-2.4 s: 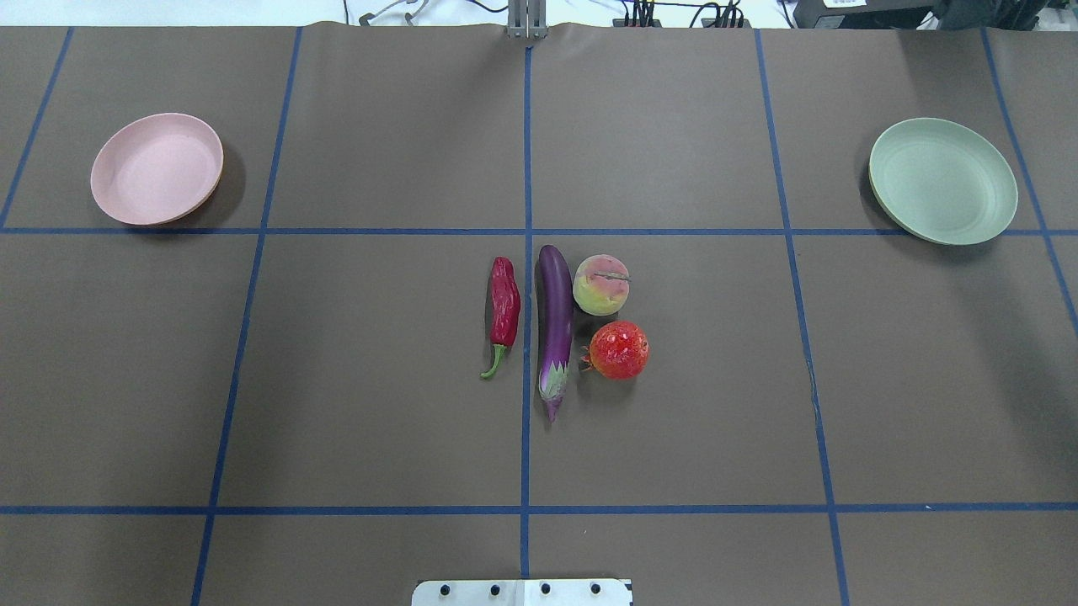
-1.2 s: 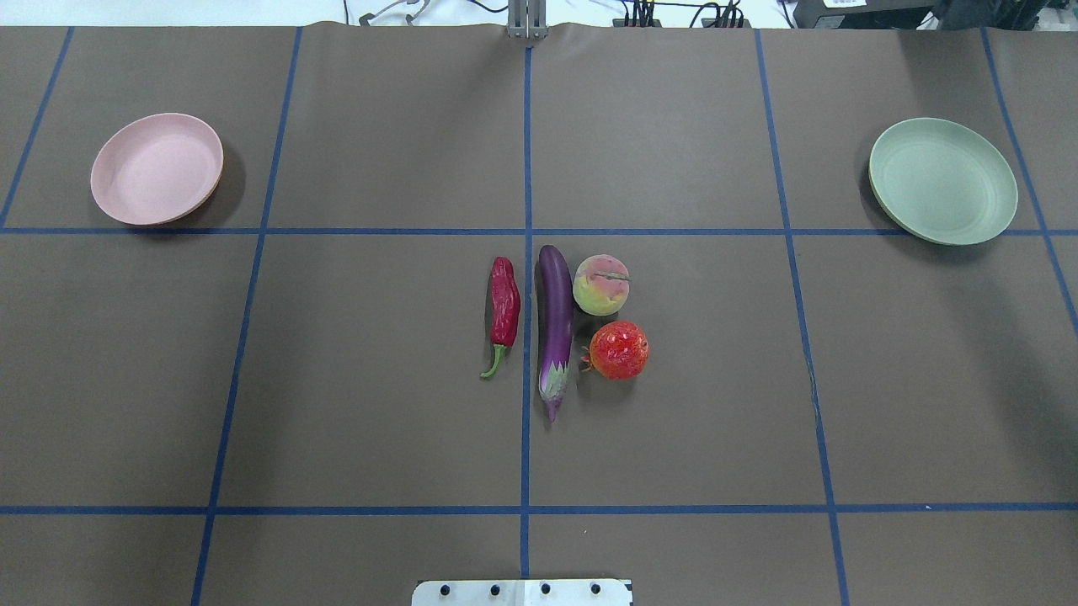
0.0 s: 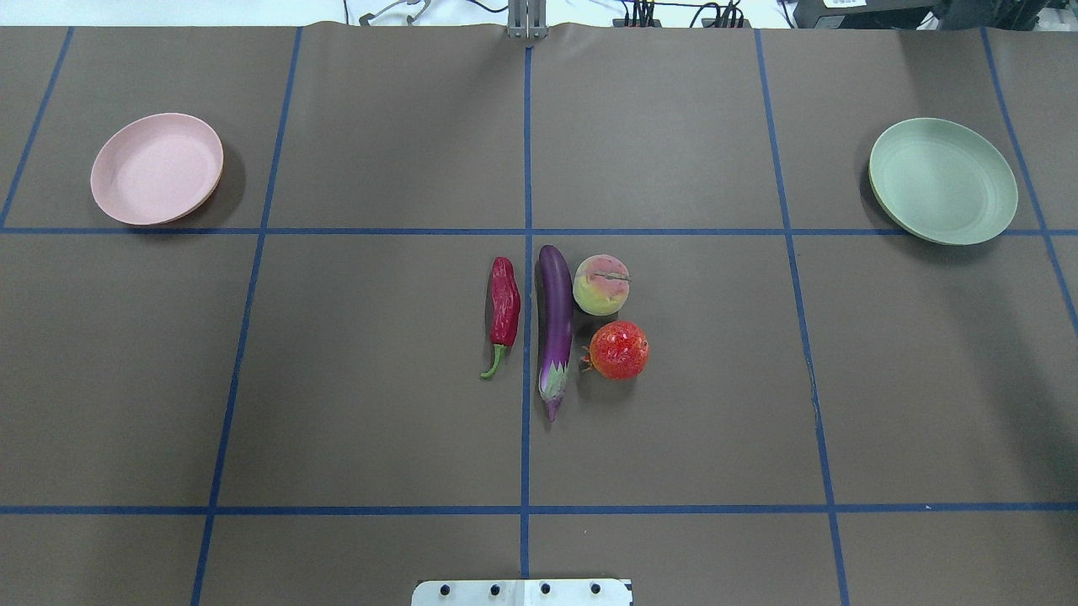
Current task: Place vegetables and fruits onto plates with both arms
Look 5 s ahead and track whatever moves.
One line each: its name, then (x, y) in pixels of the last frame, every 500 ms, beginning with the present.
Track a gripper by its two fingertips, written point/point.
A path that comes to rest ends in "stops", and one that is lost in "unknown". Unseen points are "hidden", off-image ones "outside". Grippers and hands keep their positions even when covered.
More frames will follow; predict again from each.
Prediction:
red chili pepper: (502, 311) (502, 311) (502, 311) (502, 311) (502, 311) (505, 310) (468, 276) (328, 207) (171, 160) (131, 156) (147, 162)
robot's left gripper: outside (121, 283)/(188, 265) (328, 293)/(395, 281) (425, 317)/(489, 314) (464, 331)/(520, 330) (489, 338)/(522, 338) (490, 311)/(512, 308) (335, 243)/(356, 235) (151, 177)/(171, 168) (115, 160)/(145, 146) (101, 155)/(158, 126)
robot's right gripper: outside (1026, 255)/(1067, 261) (928, 264)/(972, 277) (826, 248)/(877, 266) (765, 261)/(819, 277) (749, 277)/(804, 290) (711, 280)/(768, 295) (653, 297)/(711, 314) (606, 317)/(665, 336) (587, 328)/(646, 346) (592, 329)/(652, 348)

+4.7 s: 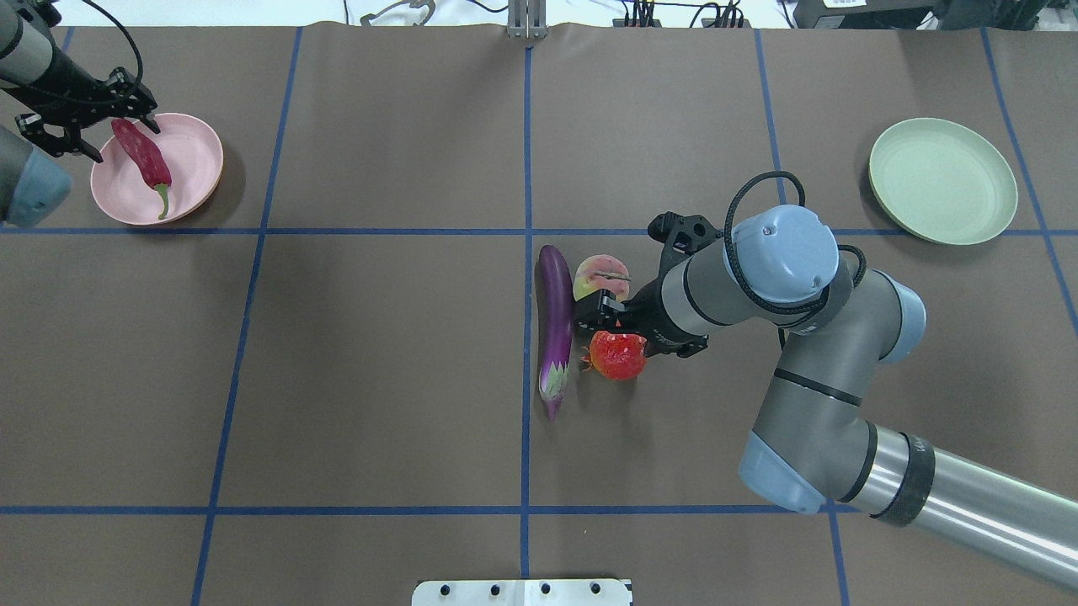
purple eggplant: (554, 330) (554, 330) (554, 330) (554, 330) (554, 330) (554, 330) (555, 330) (556, 332) (556, 332) (550, 301) (456, 222)
red pomegranate: (618, 350) (618, 351) (619, 352) (646, 323) (733, 220) (829, 138) (927, 125) (956, 152) (967, 170) (947, 169) (915, 160)
robot's left gripper: (104, 157)/(155, 133) (102, 155)/(159, 125) (119, 151)/(174, 119) (263, 186)/(315, 149) (418, 258)/(472, 225) (474, 309)/(530, 291) (517, 307)/(572, 294) (521, 310)/(575, 298) (536, 328)/(579, 320) (548, 329)/(572, 324) (472, 231)/(498, 221)
robot's right gripper: (584, 330)/(643, 349) (596, 332)/(655, 351) (595, 344)/(653, 362) (598, 331)/(649, 349) (671, 212)/(720, 236) (806, 115)/(854, 138) (900, 117)/(949, 135) (929, 149)/(980, 164) (939, 163)/(998, 177) (914, 149)/(973, 163) (764, 175)/(819, 195)

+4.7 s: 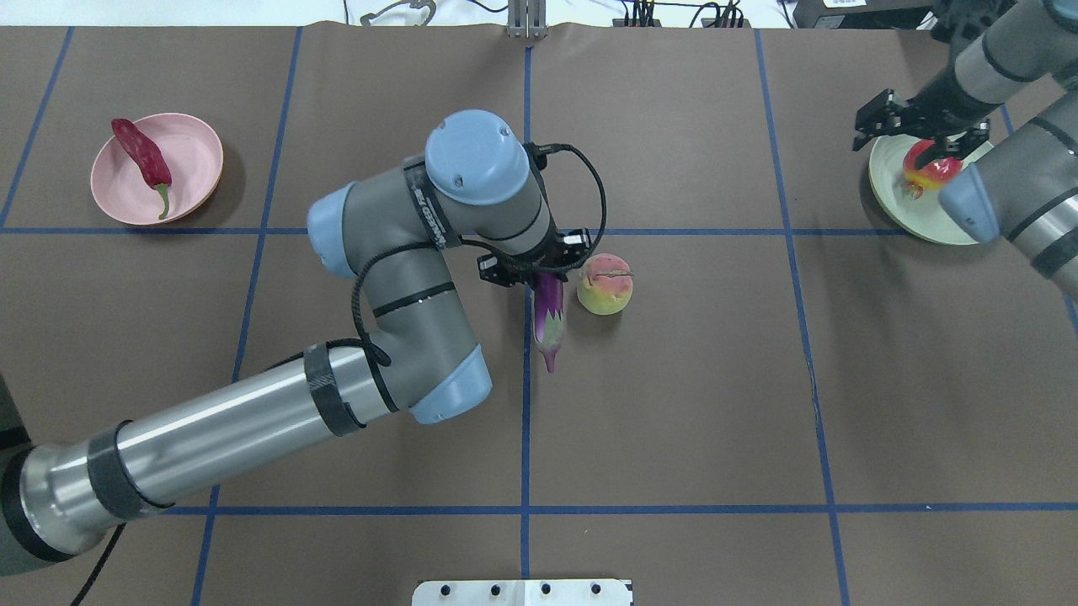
purple eggplant: (546, 276) (378, 175) (301, 159) (226, 145) (195, 140) stops
red pomegranate: (931, 163) (902, 157) hidden hidden hidden (901, 157) stops
pink and yellow peach: (605, 284) (605, 284) (605, 284) (605, 284) (605, 284) (605, 284) (605, 284) (605, 284) (602, 286) (620, 258) (752, 190)
robot's left gripper: (533, 286)/(559, 279) (376, 191)/(400, 178) (230, 149)/(249, 135) (186, 136)/(209, 119) (168, 142)/(217, 106) (182, 142)/(230, 105) (185, 141)/(233, 103) (187, 140)/(235, 102) (189, 139)/(236, 101) (193, 139)/(240, 100) (207, 138)/(254, 98)
robot's right gripper: (854, 151)/(911, 167) (706, 198)/(758, 222) (652, 225)/(704, 251) (646, 226)/(698, 254) (644, 229)/(697, 256) (621, 243)/(672, 275) (599, 261)/(646, 298) (587, 263)/(633, 301) (583, 269)/(624, 305) (598, 248)/(636, 283) (721, 162)/(765, 189)

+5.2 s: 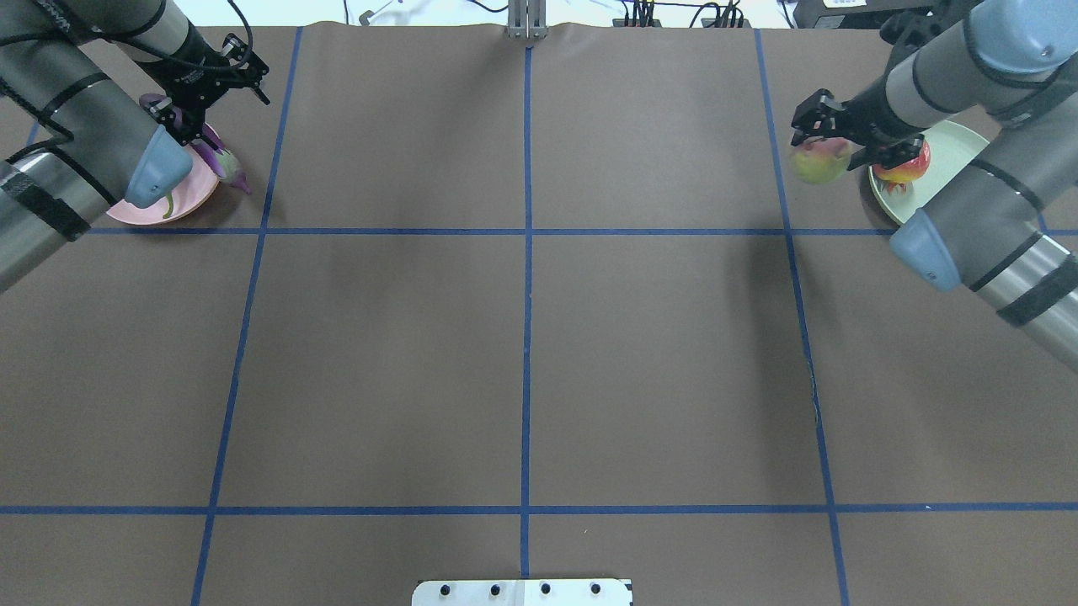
pink and yellow peach: (822, 155) (912, 165) (1003, 175) (989, 183) stops
robot's left gripper: (218, 146)/(265, 105) (234, 155)/(281, 113) (243, 159)/(289, 117) (247, 162)/(293, 121) (228, 171)/(280, 133) (91, 220)/(157, 205) outside/(47, 250) outside outside outside outside
robot's right gripper: (798, 143)/(847, 164) (944, 140)/(999, 151) (978, 170)/(1034, 178) (968, 174)/(1026, 182) (965, 154)/(1028, 162) (1017, 138)/outside outside outside outside (1076, 211)/outside outside

